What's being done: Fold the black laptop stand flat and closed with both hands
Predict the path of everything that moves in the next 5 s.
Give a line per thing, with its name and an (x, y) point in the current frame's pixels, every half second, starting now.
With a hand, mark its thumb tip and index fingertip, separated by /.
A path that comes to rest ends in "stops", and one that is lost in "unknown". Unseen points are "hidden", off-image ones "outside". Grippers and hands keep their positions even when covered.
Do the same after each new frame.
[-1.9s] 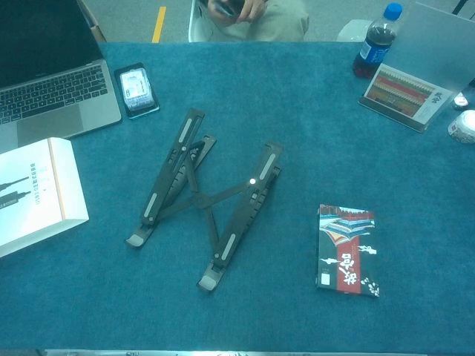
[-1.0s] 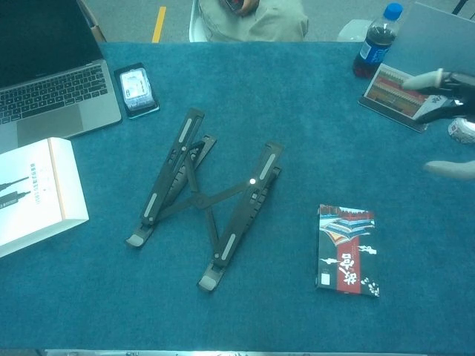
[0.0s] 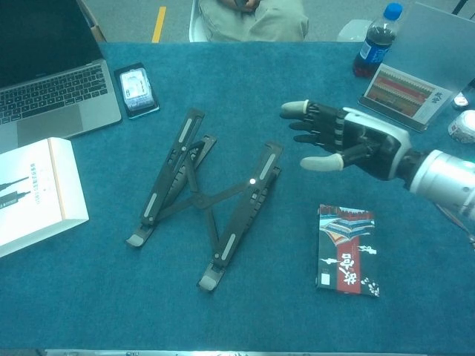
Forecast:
black laptop stand: (206, 197) (203, 197) (195, 201) (183, 205) (178, 208) (171, 211) (169, 212) stops
left robot hand: outside outside outside (0, 137)/(7, 75) (0, 141)/(23, 80) (7, 145)/(43, 79) (34, 134)/(86, 75) (68, 131)/(128, 89) (78, 125)/(144, 98) (84, 119)/(151, 108) (91, 112)/(154, 111)
right robot hand: (301, 163)/(281, 108) (265, 170)/(243, 116) (264, 182)/(231, 120) (249, 190)/(209, 122) (241, 209)/(192, 132) (235, 233)/(177, 145) (229, 244)/(170, 154) (222, 256)/(161, 165) (222, 258)/(160, 168) (222, 255)/(163, 169) (217, 256)/(159, 172)

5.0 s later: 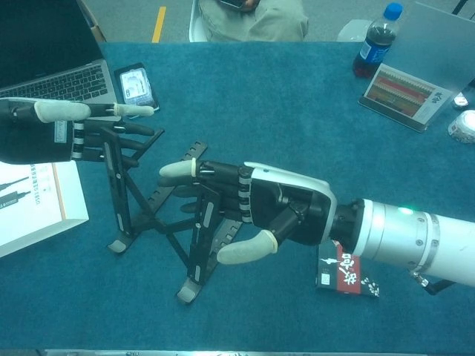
black laptop stand: (168, 214) (168, 214) (167, 214) (167, 214) (167, 214) (168, 213) (167, 215) (164, 220) (162, 223) stops
left robot hand: (91, 112)/(154, 111) (102, 120)/(158, 122) (89, 118)/(146, 127) (77, 118)/(136, 132) (71, 119)/(131, 133) (69, 118)/(129, 132) (65, 116)/(128, 131) (62, 119)/(129, 134) (62, 121)/(129, 136) (61, 119)/(127, 134) (59, 115)/(123, 131)
right robot hand: (217, 256)/(159, 172) (217, 253)/(160, 170) (220, 252)/(163, 169) (224, 252)/(166, 169) (229, 254)/(171, 171) (233, 257)/(175, 173) (229, 258)/(173, 176) (232, 254)/(177, 174) (245, 250)/(191, 171) (249, 256)/(197, 179) (242, 273)/(191, 196)

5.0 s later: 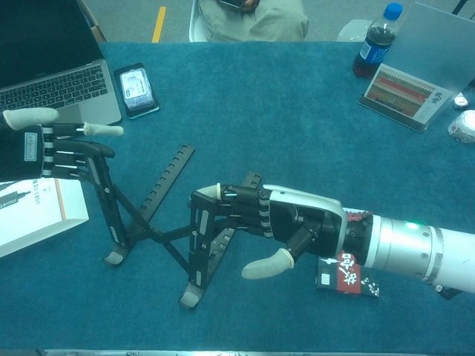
black laptop stand: (162, 223) (166, 221) (170, 219) (175, 216) stops
left robot hand: (59, 115)/(123, 131) (60, 113)/(124, 129) (60, 111)/(123, 128) (61, 108)/(123, 125) (58, 106)/(120, 123) (60, 103)/(119, 119) (80, 102)/(131, 120) (108, 125)/(155, 142) (95, 122)/(150, 142) (79, 119)/(137, 140) (70, 116)/(122, 138)
right robot hand: (242, 273)/(191, 196) (246, 290)/(192, 214) (253, 282)/(207, 202) (269, 274)/(222, 201) (275, 273)/(229, 204) (280, 269)/(234, 200) (291, 266)/(243, 194) (306, 261)/(255, 189) (307, 255)/(259, 185) (284, 269)/(237, 199) (252, 276)/(212, 206)

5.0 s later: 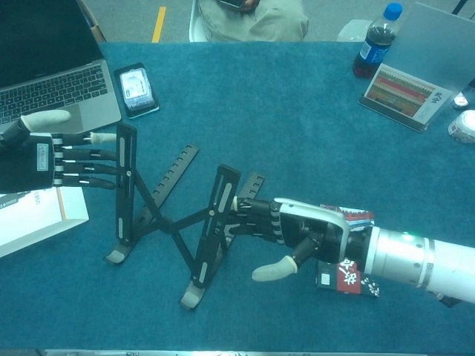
black laptop stand: (175, 215) (169, 219) (162, 225) (157, 229) (158, 228) (158, 228) (158, 228) (158, 228) (161, 225) (175, 217) (188, 216)
left robot hand: (70, 116)/(122, 138) (63, 111)/(120, 133) (59, 106)/(118, 130) (58, 105)/(117, 129) (61, 102)/(121, 126) (62, 78)/(121, 102) (45, 58)/(112, 85) (26, 43)/(103, 74) (13, 40)/(95, 72) (16, 43)/(97, 75) (26, 52)/(103, 79)
right robot hand: (252, 276)/(212, 206) (239, 291)/(200, 221) (233, 303)/(192, 230) (231, 315)/(183, 241) (235, 313)/(188, 239) (266, 260)/(224, 188) (286, 247)/(238, 170) (247, 253)/(208, 161) (208, 238)/(183, 159) (217, 218)/(198, 148) (258, 197)/(240, 125)

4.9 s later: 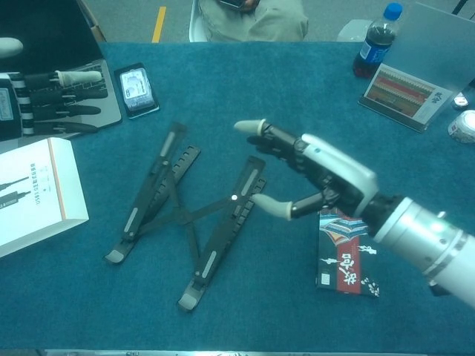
black laptop stand: (188, 215) (188, 222) (189, 223) (189, 223) (189, 223) (189, 223) (189, 223) (182, 221) (173, 213) stops
left robot hand: (23, 46)/(102, 76) (40, 76)/(107, 92) (64, 162)/(115, 134) (80, 182)/(118, 146) (78, 176)/(112, 142) (71, 170)/(104, 136) (66, 164)/(99, 127) (64, 166)/(97, 127) (58, 167)/(91, 131) (51, 189)/(95, 148) (75, 209)/(127, 160)
right robot hand: (252, 197)/(235, 126) (286, 194)/(261, 121) (308, 218)/(271, 144) (311, 223)/(266, 151) (293, 217)/(250, 150) (279, 208)/(238, 147) (269, 196)/(230, 138) (253, 183)/(218, 125) (238, 164)/(207, 101) (259, 125)/(233, 45) (289, 106)/(267, 16)

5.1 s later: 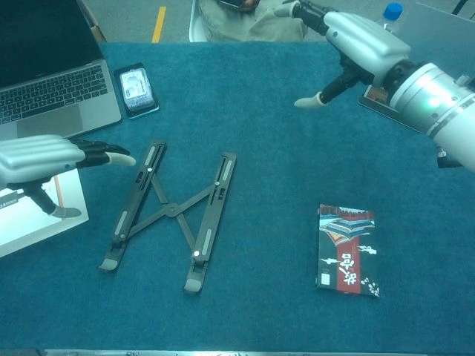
black laptop stand: (171, 214) (171, 214) (171, 214) (171, 214) (174, 214) (188, 216) stops
left robot hand: (81, 213)/(135, 162) (105, 222)/(157, 175) (109, 217)/(159, 171) (108, 218)/(156, 171) (118, 225)/(164, 175) (131, 231)/(175, 179) (128, 223)/(171, 171) (130, 221)/(172, 168) (136, 225)/(177, 173) (137, 227)/(177, 176) (138, 228)/(179, 177)
right robot hand: (295, 104)/(274, 12) (311, 110)/(293, 19) (315, 113)/(297, 22) (315, 116)/(297, 25) (318, 117)/(299, 27) (307, 127)/(284, 36) (293, 159)/(257, 75) (279, 186)/(233, 109) (265, 206)/(215, 138) (256, 217)/(206, 155) (246, 218)/(198, 157)

